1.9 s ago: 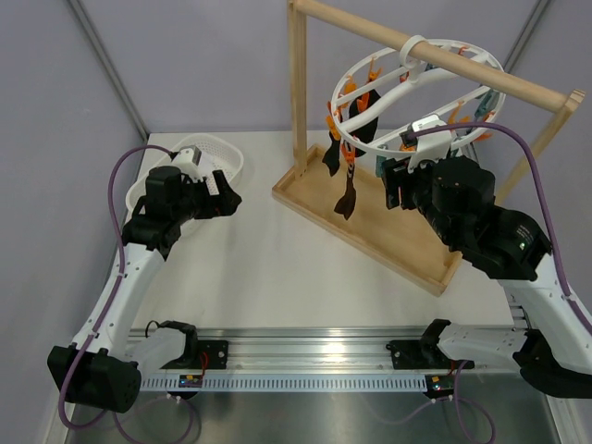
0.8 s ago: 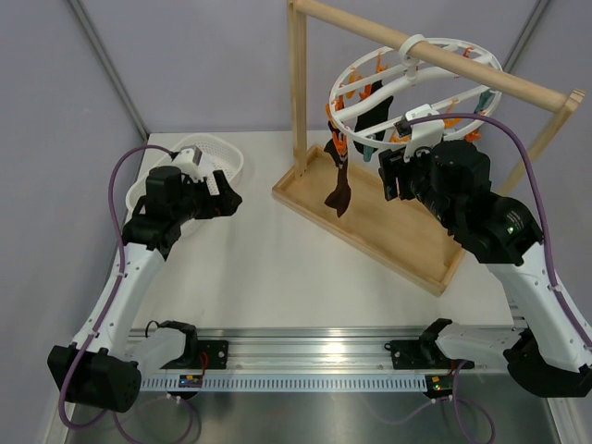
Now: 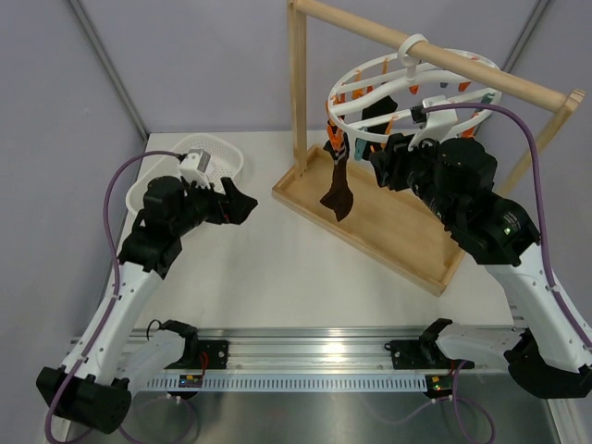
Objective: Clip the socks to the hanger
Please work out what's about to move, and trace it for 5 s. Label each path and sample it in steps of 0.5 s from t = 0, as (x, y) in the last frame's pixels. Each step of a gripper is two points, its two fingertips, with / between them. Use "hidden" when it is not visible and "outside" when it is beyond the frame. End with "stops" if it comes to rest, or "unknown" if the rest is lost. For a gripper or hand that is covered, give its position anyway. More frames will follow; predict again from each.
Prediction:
brown sock with striped cuff: (339, 190) (326, 182) (328, 183) (333, 187) stops
robot's left gripper: (228, 197)/(256, 200) (285, 186)/(310, 206) (309, 177)/(335, 200) (303, 174)/(331, 197) (304, 174)/(331, 197) (340, 172)/(363, 204) (365, 162)/(383, 191) (372, 153)/(386, 175) (377, 155)/(387, 171) (381, 161)/(383, 165) (377, 161)/(380, 165)
robot's right gripper: (373, 154)/(390, 150) (366, 154)/(379, 152) (362, 155)/(384, 153) (364, 154)/(388, 152) (368, 152)/(394, 150) (360, 151)/(385, 149) (357, 151)/(382, 148) (361, 151)/(386, 148) (361, 151)/(386, 148) (366, 150)/(392, 148) (365, 146)/(390, 144)

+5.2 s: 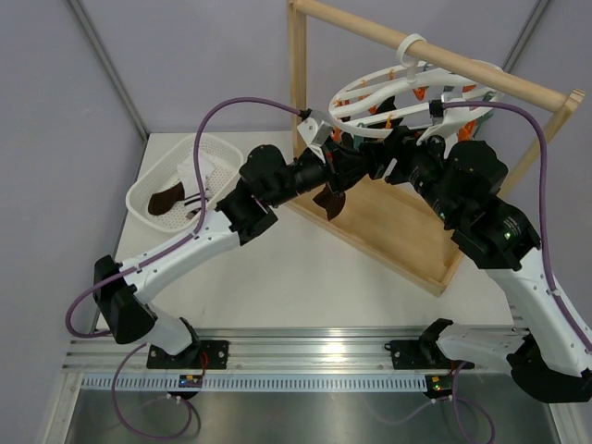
brown sock with striped cuff: (173, 201) (173, 201) (173, 201) (173, 201) (173, 201) hidden (173, 201) (173, 201) (173, 201) (170, 195) (167, 182)
robot's left gripper: (376, 159)/(378, 162) (374, 159)/(377, 162) (374, 161)/(377, 164) (359, 173)/(379, 193) (304, 162)/(331, 175) (230, 176)/(258, 171) (176, 194)/(202, 181) (169, 201)/(186, 191) (167, 198)/(180, 191) (174, 197)/(175, 196) (157, 164)/(157, 164)
robot's right gripper: (363, 143)/(387, 140) (360, 146)/(378, 142) (365, 146)/(378, 144) (371, 148)/(382, 146) (376, 155)/(386, 156) stops

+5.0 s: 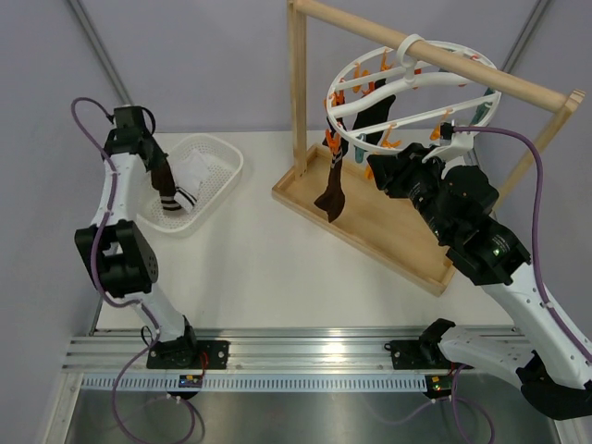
brown sock with striped cuff: (165, 183) (223, 164) (267, 248) (263, 258) (257, 266) (257, 266) (257, 266) (257, 266) (259, 268) (272, 264) (309, 242)
robot's left gripper: (157, 163)/(157, 163) (211, 151)/(211, 151) (248, 238)/(249, 238) (221, 228)/(249, 225) (267, 263)/(280, 272) (280, 250)/(285, 253) (266, 246)/(286, 255) (272, 270)/(288, 280) (289, 271)/(295, 275) (294, 269)/(295, 269) (323, 221)/(323, 221)

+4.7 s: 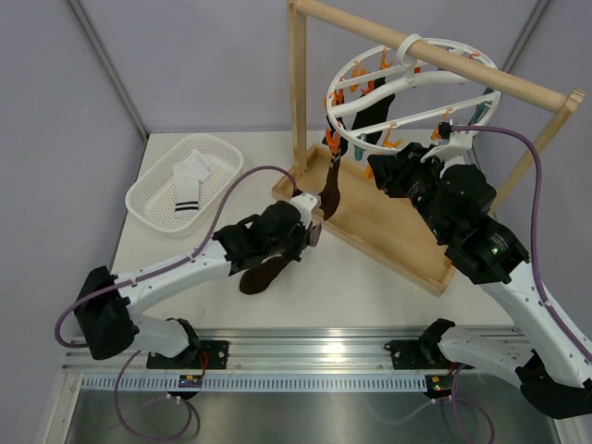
brown sock with striped cuff: (278, 262) (332, 227) (338, 217) (345, 215) (348, 214) (348, 215) (350, 217) (352, 213) (352, 209) (366, 205) (365, 203)
robot's left gripper: (306, 245)/(306, 245) (333, 213)/(333, 213) (353, 195)/(353, 195) (354, 195)/(354, 195) (354, 195)/(354, 195) (354, 194)/(354, 194) (357, 186)/(357, 186) (360, 187)/(361, 187) (359, 186)/(360, 186) (329, 188)/(363, 199) (231, 190)/(264, 189)
robot's right gripper: (373, 156)/(382, 157) (369, 154)/(378, 155) (366, 154)/(375, 155) (366, 154)/(375, 155) (366, 153)/(375, 155) (366, 154)/(374, 155) (365, 154)/(374, 155) (367, 154)/(375, 155) (359, 155)/(383, 158) (365, 162)/(393, 163) (416, 165)/(452, 167)

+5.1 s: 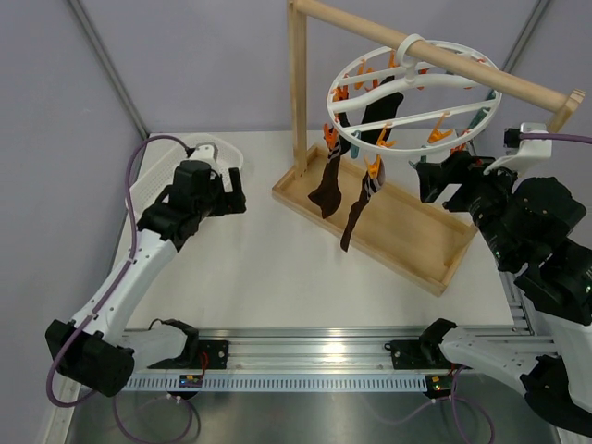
white round clip hanger: (414, 98) (410, 93) (408, 88) (408, 97) stops
brown sock with striped cuff: (362, 203) (361, 198) (342, 182) (325, 176) (335, 194) (331, 184) (331, 181) stops
brown sock with striped cuff: (327, 185) (326, 180) (319, 155) (320, 145) (313, 169) (317, 159) (316, 162) (316, 158) (316, 153) stops
robot's left gripper: (211, 200)/(245, 198) (193, 208)/(228, 207) stops
robot's right gripper: (419, 163)/(458, 164) (383, 159)/(422, 154) (333, 162)/(363, 153) (310, 151)/(340, 141) (322, 174)/(353, 162) (392, 177)/(431, 171) (377, 165)/(416, 156) (355, 167)/(389, 153) (338, 169)/(370, 157) (378, 172)/(414, 164) (385, 171)/(420, 160)

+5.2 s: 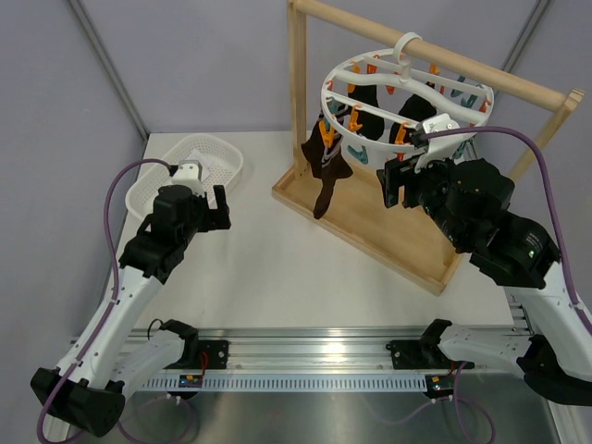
robot's left gripper: (192, 209)/(227, 208) (193, 209)/(228, 208) (194, 209)/(229, 209) (237, 204)/(267, 214) (338, 193)/(362, 221) (368, 162)/(392, 190) (378, 154)/(396, 176) (379, 181)/(397, 206) (378, 163)/(400, 187) (380, 152)/(399, 174) (389, 158)/(396, 168)
robot's right gripper: (380, 170)/(413, 157) (381, 167)/(411, 154) (377, 165)/(403, 154) (371, 161)/(395, 152) (367, 159)/(391, 155) (369, 152)/(394, 149) (368, 151)/(392, 149) (367, 152)/(392, 149) stops

